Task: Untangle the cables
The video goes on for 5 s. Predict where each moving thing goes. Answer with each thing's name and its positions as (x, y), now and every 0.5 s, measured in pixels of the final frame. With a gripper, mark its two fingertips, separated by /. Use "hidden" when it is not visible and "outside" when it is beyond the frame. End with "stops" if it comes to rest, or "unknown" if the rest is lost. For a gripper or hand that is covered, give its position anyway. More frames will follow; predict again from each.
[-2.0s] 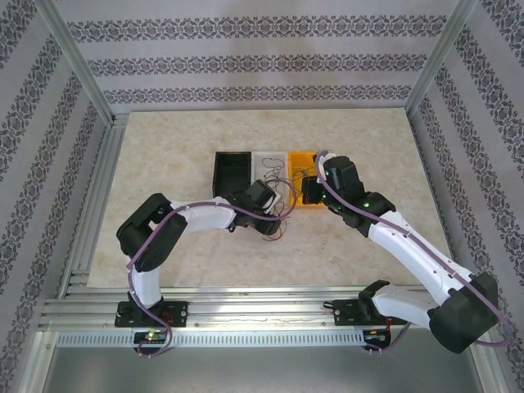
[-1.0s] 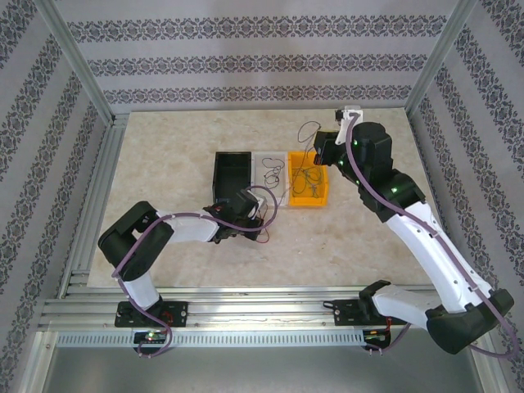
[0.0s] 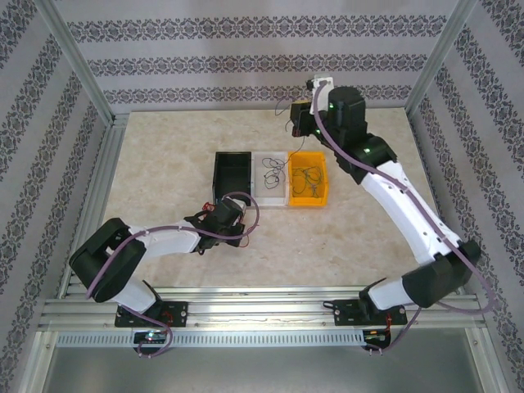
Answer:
black cable: (291, 131) (269, 156) (268, 164) (267, 171) stops
red cable: (210, 210) (210, 210) (210, 210) (210, 210) (211, 211) (212, 214) (216, 214) (222, 204) (228, 195) (234, 185) (236, 197)
red cable: (209, 208) (209, 208) (209, 208) (209, 208) hidden hidden (218, 212) (224, 202) (230, 191) (237, 181) (240, 193)
red cable: (242, 229) (240, 229) (243, 228) (245, 227) (249, 227) stops
robot's left gripper: (236, 230)/(237, 230) (233, 228)/(234, 229) (232, 228)/(233, 228) (232, 226)/(233, 226) (239, 215)/(258, 224) (196, 208)/(218, 206) (193, 217)/(210, 214) (198, 200)/(198, 200) (201, 171)/(201, 171) (229, 187)/(229, 187) (236, 198)/(236, 198)
robot's right gripper: (293, 106)/(294, 105) (274, 140)/(274, 140) (269, 163)/(270, 163) (267, 161)/(279, 160) (277, 176)/(290, 175) (259, 209)/(271, 205) (259, 209)/(271, 204) (259, 209)/(271, 204) (261, 207)/(273, 202) (259, 198)/(271, 194) (245, 190)/(255, 187)

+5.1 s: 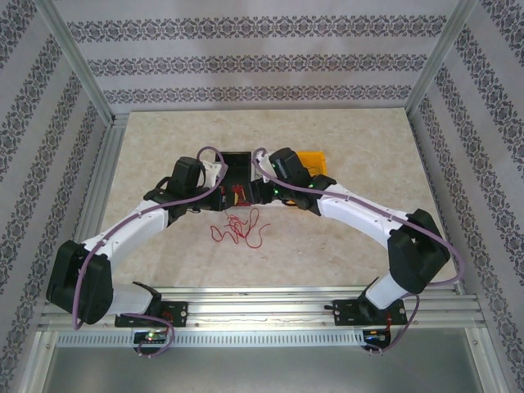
red cable: (236, 199) (246, 203) (253, 206) (257, 206) (256, 201) (252, 193) (242, 187) (228, 184) (224, 178) (226, 164) (229, 161)
red cable: (240, 194) (250, 199) (257, 198) (260, 196) (266, 196) (277, 199) (291, 208) (313, 224) (326, 234) stops
robot's left gripper: (236, 198)/(237, 198) (231, 204)/(240, 205) (239, 210)/(248, 211) (247, 208)/(256, 210) (251, 201)/(251, 201) (238, 186)/(238, 186) (225, 173)/(225, 173) (223, 178)/(223, 178) (207, 160)/(207, 160) (210, 137)/(211, 137) (209, 137)/(209, 137)
robot's right gripper: (245, 191)/(254, 188) (257, 192)/(258, 192) (266, 194)/(267, 194) (265, 194)/(266, 194) (269, 193)/(270, 193) (284, 195)/(285, 195) (302, 201)/(303, 201) (317, 225)/(318, 225) (333, 236)/(335, 237) stops

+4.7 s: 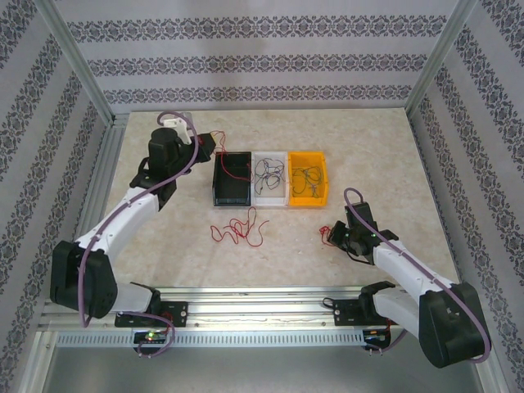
red cable: (226, 156) (231, 165) (237, 174) (233, 181) stops
red cable: (327, 235) (325, 235) (323, 235) (314, 232) (286, 215) (235, 181) (230, 181) stops
red cable: (228, 231) (228, 231) (228, 231) (228, 231) (228, 231) (228, 231) (228, 231) (231, 226) (236, 214) (234, 180) (242, 157)
robot's left gripper: (212, 136)/(212, 136) (205, 138)/(205, 138) (231, 157)/(231, 157) (216, 153)/(238, 149) (187, 196)/(209, 189) (181, 211)/(203, 204) (219, 219)/(237, 224) (233, 226)/(241, 229) (237, 207)/(238, 207) (232, 180)/(233, 180) (238, 153)/(239, 153)
robot's right gripper: (332, 236)/(334, 237) (330, 236)/(332, 237) (329, 235)/(331, 236) (325, 235)/(327, 236) (293, 211)/(295, 211) (234, 168)/(243, 168) (248, 181)/(258, 181) (259, 196)/(268, 195) (255, 221)/(264, 220) (261, 232)/(270, 230) (264, 229)/(274, 228)

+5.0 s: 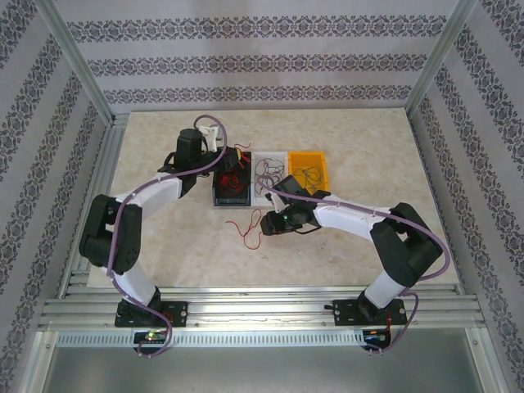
red cable: (242, 157) (238, 163) (235, 169) stops
red cable: (249, 228) (250, 229) (250, 229) (250, 229) (248, 228) (248, 212) (236, 176) stops
robot's left gripper: (238, 153)/(239, 153) (215, 152)/(230, 148) (235, 214)/(250, 221) (245, 227)/(261, 240) (249, 227)/(255, 233) (252, 218)/(253, 218) (246, 169)/(247, 169) (240, 160)/(241, 160) (238, 173)/(239, 173) (232, 158)/(243, 156) (169, 161)/(199, 154)
robot's right gripper: (264, 229)/(274, 228) (266, 229)/(275, 227) (278, 217)/(287, 217) (287, 219)/(296, 220) (287, 218)/(297, 219) (290, 219)/(300, 220) (291, 218)/(300, 218) (293, 217)/(302, 217) (294, 218)/(304, 219) (294, 218)/(304, 219) (323, 199)/(339, 202)

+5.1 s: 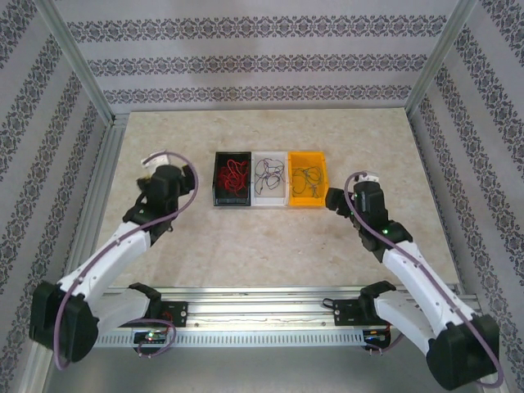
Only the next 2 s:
robot's left gripper: (153, 175)/(184, 167) (129, 209)/(158, 202) (141, 188)/(170, 185) (150, 188)/(178, 186) (150, 186)/(178, 184)
robot's right gripper: (333, 192)/(357, 197) (345, 190)/(374, 193) (344, 179)/(371, 181) stops

